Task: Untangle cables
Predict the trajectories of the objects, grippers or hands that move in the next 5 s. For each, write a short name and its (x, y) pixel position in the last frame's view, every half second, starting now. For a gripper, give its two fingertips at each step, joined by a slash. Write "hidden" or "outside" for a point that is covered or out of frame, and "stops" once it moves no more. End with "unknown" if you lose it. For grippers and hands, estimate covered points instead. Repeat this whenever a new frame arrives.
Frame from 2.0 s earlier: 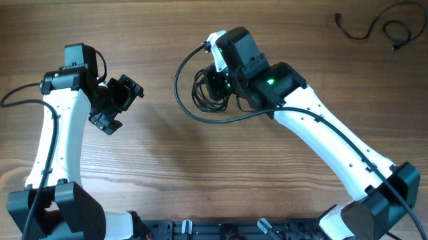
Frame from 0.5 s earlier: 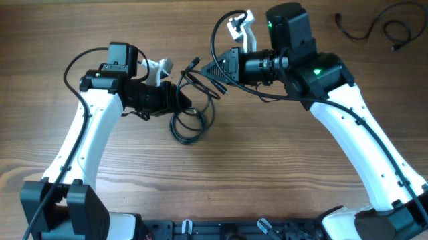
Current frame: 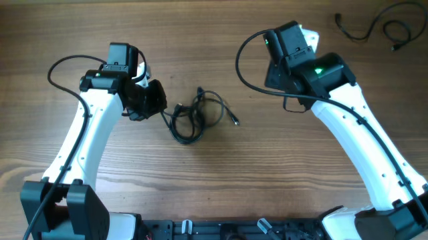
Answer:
thin black cable with loop: (204, 111) (217, 110) (217, 83) (234, 77) (205, 92) (206, 106) (207, 110) (207, 110) (223, 104) (292, 71) (268, 73)
robot's left gripper: (165, 107)/(165, 107) (198, 84)/(198, 83) (201, 56)/(201, 56) (173, 69)/(173, 69) (151, 79)/(151, 79) (173, 59)/(173, 59) (170, 68)/(170, 68) (171, 68)/(171, 68) (166, 84)/(176, 52) (168, 86)/(183, 55) (206, 94)/(237, 99)
robot's right gripper: (286, 73)/(286, 73) (230, 91)/(261, 88) (246, 99)/(278, 101) (308, 85)/(338, 100) (305, 73)/(330, 90) (221, 85)/(242, 82) (198, 114)/(207, 88) (204, 99)/(209, 91) (231, 68)/(231, 67) (316, 18)/(316, 18) (297, 33)/(297, 33)

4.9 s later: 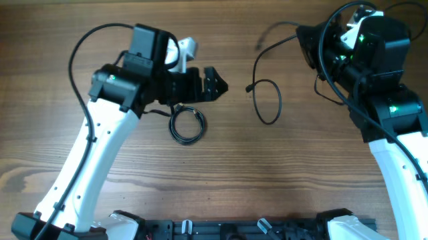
thin black cable with loop: (271, 73) (258, 69) (249, 70) (250, 77) (309, 74) (366, 91) (369, 103) (364, 91) (363, 84) (358, 85) (355, 85)
robot's left gripper: (196, 92)/(226, 87) (219, 100)/(250, 111) (195, 90)/(231, 90) (170, 78)/(178, 76) (155, 83)/(190, 72) (155, 84)/(191, 74) (156, 85)/(192, 75) (156, 85)/(192, 75) (160, 87)/(194, 77) stops
robot's right gripper: (298, 30)/(299, 30) (285, 31)/(285, 31) (267, 18)/(267, 18) (264, 26)/(264, 26) outside (418, 50)/(418, 50) (395, 87)/(396, 88) (368, 59)/(397, 79) (384, 59)/(416, 79) (401, 73)/(401, 73) (392, 80)/(401, 89)

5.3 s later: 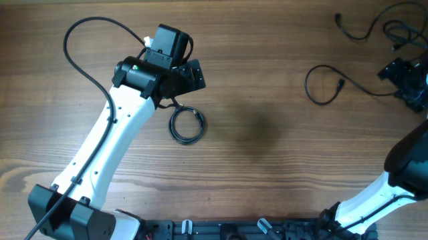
thin black cable with loop: (353, 85) (353, 85) (355, 85) (362, 83) (364, 74) (352, 70) (355, 70) (358, 69) (358, 77) stops
robot's left gripper: (162, 87)/(196, 77) (162, 85)/(197, 76) (163, 86)/(197, 76) (163, 86)/(197, 76) (163, 86)/(197, 76) (163, 86)/(197, 76) (162, 86)/(197, 77) (163, 85)/(197, 76) (163, 85)/(197, 76) (163, 85)/(197, 76) (131, 97)/(162, 79)
robot's right gripper: (384, 79)/(409, 103) (353, 62)/(379, 83) (313, 71)/(339, 81) (299, 81)/(311, 85) (330, 46)/(331, 47) (387, 57)/(414, 80) (397, 90)/(414, 112) (408, 84)/(409, 84) (411, 83)/(427, 102) (382, 75)/(400, 103) (243, 95)/(266, 98)

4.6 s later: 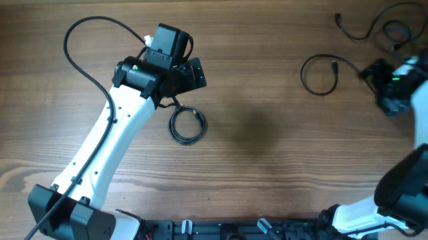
black cable, tightly wound type: (187, 125) (187, 125) (186, 127) (185, 129) (185, 96) (195, 89) (224, 83) (237, 73) (267, 110) (267, 110) (253, 86)
robot's left gripper: (163, 85)/(197, 76) (118, 104)/(147, 83) (103, 113)/(130, 89) (104, 113)/(131, 89) (142, 105)/(168, 87) (129, 106)/(159, 91) (124, 106)/(156, 89) (156, 101)/(184, 88) (144, 100)/(173, 82) stops
robot's right gripper: (354, 75)/(373, 99) (224, 103)/(245, 102) (197, 130)/(206, 131) (201, 128)/(202, 128) (204, 91)/(205, 91) (222, 87)/(223, 88) (266, 84)/(266, 84) (262, 64)/(262, 64) (261, 60)/(262, 60) (255, 107)/(277, 114) (247, 76)/(248, 76)

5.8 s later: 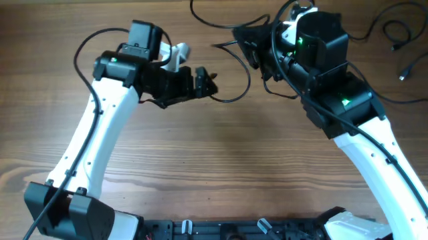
black cable, tightly wound type: (231, 48) (233, 57) (242, 79) (227, 102) (208, 113) (201, 116) (200, 112) (201, 100) (195, 106) (189, 112) (184, 117)
robot's left gripper: (187, 97)/(216, 90) (211, 93)/(213, 92) (171, 93)/(171, 93) (132, 96)/(132, 95) (121, 94)/(121, 94) (114, 94)/(114, 94) (114, 94)/(114, 93) (99, 98)/(99, 98) (79, 108)/(79, 108) (76, 112)/(76, 112) (87, 110)/(87, 110)
robot's right gripper: (235, 30)/(235, 31) (233, 28)/(233, 28) (288, 67)/(288, 67) (285, 87)/(285, 88) (281, 117)/(297, 122) (253, 111)/(281, 114) (245, 137)/(259, 135) (281, 109)/(282, 109) (338, 92)/(338, 92) (323, 83)/(328, 85) (266, 76)/(290, 77)

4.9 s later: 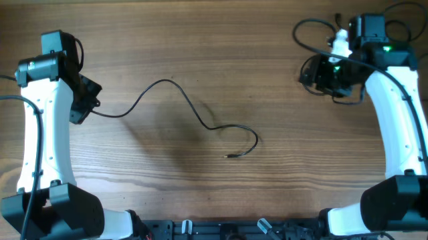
black cable, tightly wound type: (184, 117) (184, 117) (205, 108) (292, 108) (401, 169) (389, 175) (378, 181) (372, 183) (367, 171) (357, 144) (360, 145)
robot's left gripper: (87, 110)/(87, 110) (87, 112)/(87, 112) (82, 126)/(103, 97) (101, 121)/(126, 94) (105, 119)/(130, 93) (105, 119)/(130, 93) (105, 117)/(129, 91) stops
robot's right gripper: (296, 78)/(313, 85) (182, 108)/(202, 93) (196, 89)/(197, 89) (315, 56)/(316, 56) outside (421, 108)/outside (346, 126)/(368, 154) (337, 154)/(358, 180) (336, 152)/(342, 161) (306, 126)/(306, 126) (356, 85)/(381, 111)

